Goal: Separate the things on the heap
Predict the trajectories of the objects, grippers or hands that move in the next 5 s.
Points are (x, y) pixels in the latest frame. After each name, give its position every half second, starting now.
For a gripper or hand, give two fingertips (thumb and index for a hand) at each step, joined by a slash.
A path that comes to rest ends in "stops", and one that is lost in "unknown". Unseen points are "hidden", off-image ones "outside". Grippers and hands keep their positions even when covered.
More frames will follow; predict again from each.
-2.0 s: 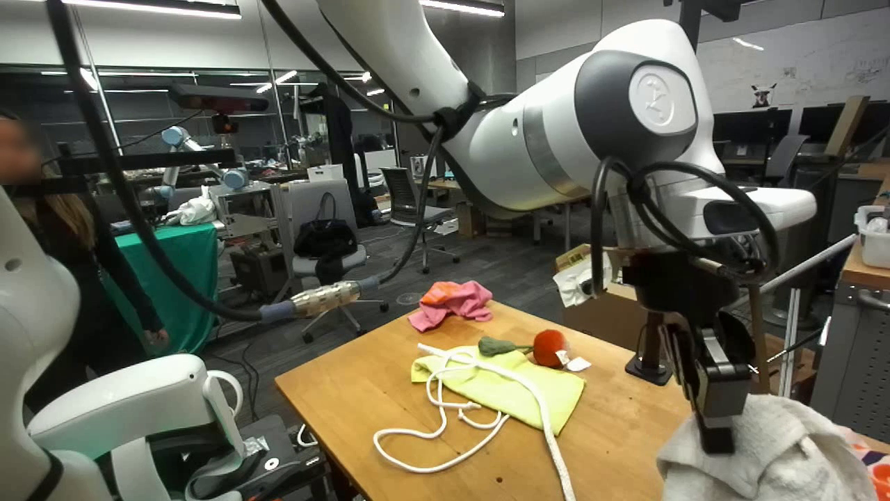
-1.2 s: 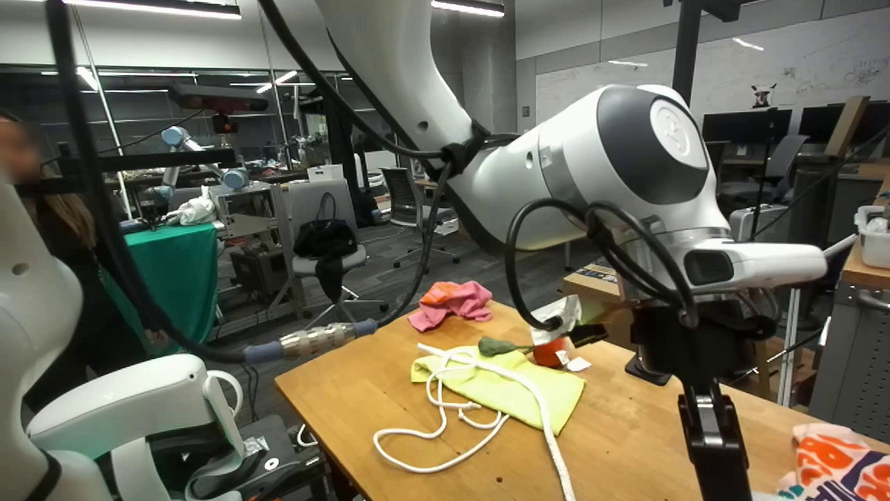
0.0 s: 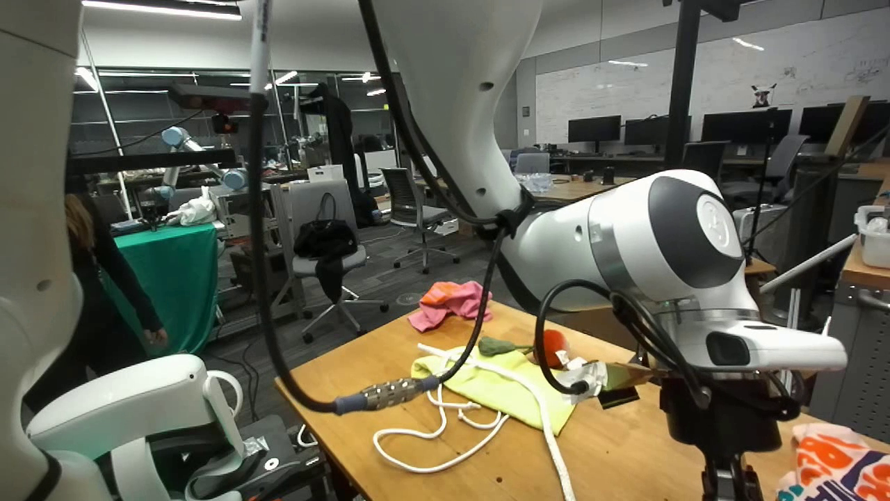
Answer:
hand on the left: outside outside outside (76, 266)/(90, 271) (83, 269)/(100, 274) (96, 269)/(117, 274) (101, 271)/(123, 273) (104, 275)/(124, 278) (104, 276)/(121, 278) (107, 283)/(122, 286) (105, 291)/(120, 294)
gripper: outside outside (617, 436)/(600, 409) (556, 382)/(536, 359) (510, 376)/(496, 349) (482, 381)/(466, 352) (467, 388)/(446, 359) (481, 394)/(455, 367) (503, 399)/(471, 377) (529, 398)/(493, 380) (547, 406)/(510, 389)

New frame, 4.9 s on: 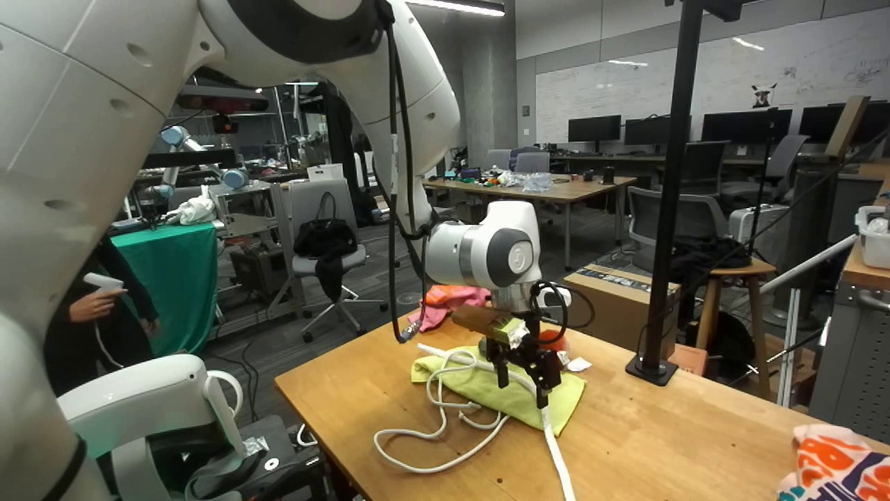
thick white rope: (537, 398) (537, 398) (537, 398) (546, 400) (551, 406) (565, 409) (591, 396) (606, 399) (612, 416) (619, 431) (626, 445)
hand on the left: (106, 289)/(121, 292) (102, 295)/(118, 297) (98, 304)/(115, 306) (95, 306)/(113, 309) (93, 301)/(111, 304) (90, 292)/(107, 295) (86, 295)/(105, 301) (78, 309)/(96, 316) (67, 328)/(82, 334) (58, 344)/(71, 349) outside
gripper: (542, 405)/(505, 388) (559, 406)/(522, 389) (568, 417)/(529, 398) (573, 428)/(540, 412) (564, 425)/(554, 420) (576, 421)/(571, 419) (611, 386)/(606, 384) (633, 379)/(629, 377) (653, 412)/(650, 410) (655, 438)/(652, 435) (655, 479)/(654, 475)

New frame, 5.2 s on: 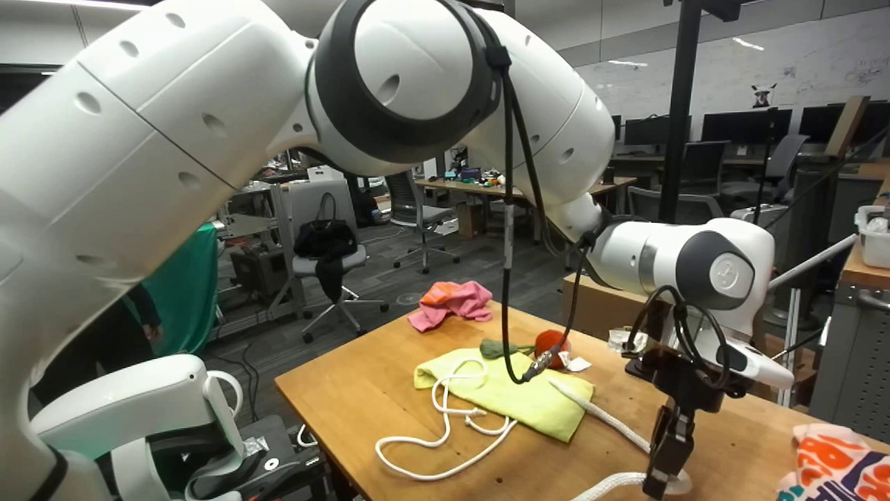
hand on the left: outside outside outside outside outside outside (86, 288)/(96, 292) (90, 292)/(104, 297) (85, 308)/(103, 313) (84, 313)/(103, 316) (81, 321)/(100, 325)
gripper: (654, 498)/(654, 494) outside outside outside outside (625, 434)/(634, 412) (575, 386)/(571, 360) (551, 389)/(536, 360) (551, 405)/(534, 374) (559, 419)/(542, 386) (567, 422)/(549, 388)

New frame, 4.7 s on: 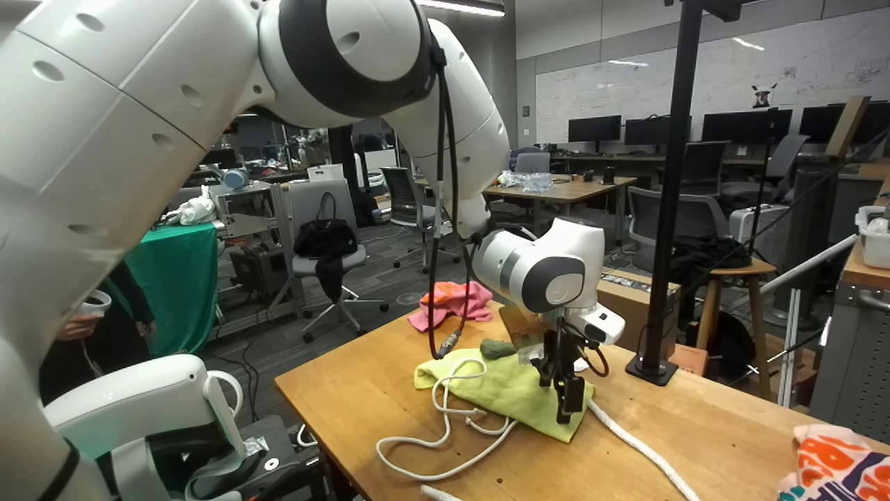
yellow cloth: (512, 390) (512, 390) (511, 390) (510, 387) (505, 382) (497, 367) (506, 349) (523, 316) (529, 291) (507, 279) (468, 274)
hand on the left: (83, 315)/(102, 317) (80, 325)/(99, 329) (79, 327)/(99, 332) (85, 319)/(104, 321) (95, 293)/(109, 296) outside outside outside (57, 198)/(74, 202) (66, 191)/(84, 194) (82, 180)/(101, 180)
gripper: (562, 421)/(545, 388) (568, 423)/(550, 388) (568, 433)/(552, 396) (564, 421)/(553, 399) (553, 407)/(550, 401) (550, 370)/(547, 365) (559, 320)/(555, 315) (564, 276)/(561, 272) (565, 235)/(561, 232) (535, 226)/(531, 222) (493, 213)/(489, 209)

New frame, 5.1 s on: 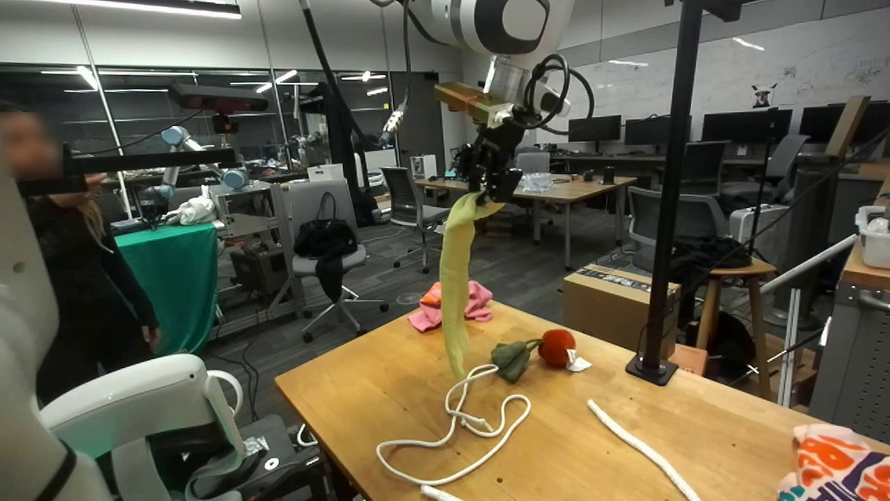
yellow cloth: (458, 273) (409, 283) (375, 296) (361, 301) (351, 306) (347, 323) (346, 335) (344, 347) (352, 356) (365, 364) (377, 372)
hand on the left: (86, 177)/(106, 177) (111, 181)/(136, 186) (122, 196)/(146, 200) (123, 205)/(146, 208) (121, 209)/(142, 213) (119, 211)/(141, 215) (122, 214)/(146, 217) (126, 216)/(151, 219) (129, 223)/(153, 224) (133, 231)/(154, 231) (138, 239)/(156, 239)
gripper: (479, 212)/(474, 209) (425, 223)/(420, 220) (389, 242)/(384, 239) (372, 251)/(368, 246) (365, 253)/(362, 248) (351, 270)/(349, 264) (349, 278)/(346, 273) (370, 284)/(366, 278) (381, 294)/(367, 273) (427, 303)/(403, 281) (490, 301)/(463, 285)

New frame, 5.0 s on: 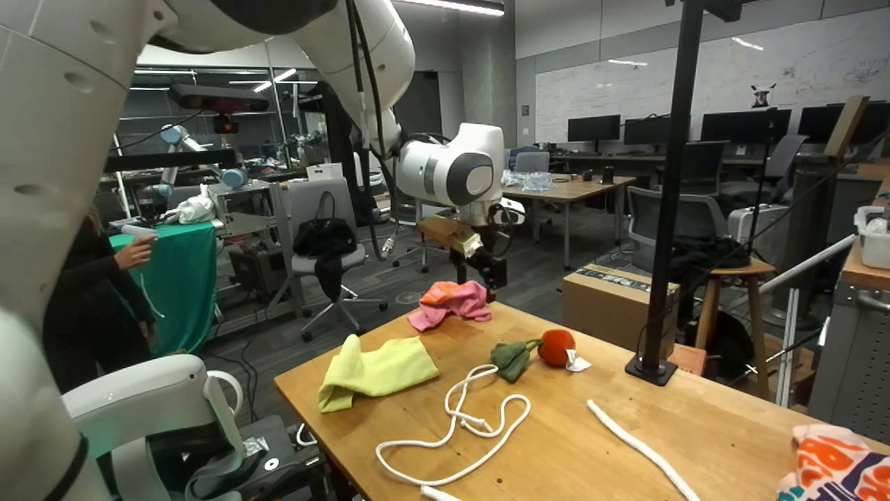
red plush radish with green leaves: (540, 354) (540, 354) (540, 354) (540, 354) (540, 354) (540, 354) (541, 354) (543, 353) (546, 348) (532, 337) (526, 334)
hand on the left: (138, 239)/(156, 239) (147, 257)/(165, 257) (150, 268)/(168, 268) (150, 281)/(168, 283) (151, 285)/(169, 286) (149, 291)/(167, 294) (148, 296)/(167, 299) (149, 297)/(168, 301) (156, 288)/(176, 291) (160, 280)/(179, 283) (156, 276)/(174, 278)
gripper: (490, 301)/(463, 285) (513, 318)/(486, 302) (533, 326)/(508, 309) (561, 334)/(536, 316) (566, 343)/(542, 324) (565, 352)/(547, 338) (560, 348)/(556, 343) (563, 348)/(561, 344) (566, 346)/(565, 342) (547, 331)/(546, 327) (542, 332)/(540, 321)

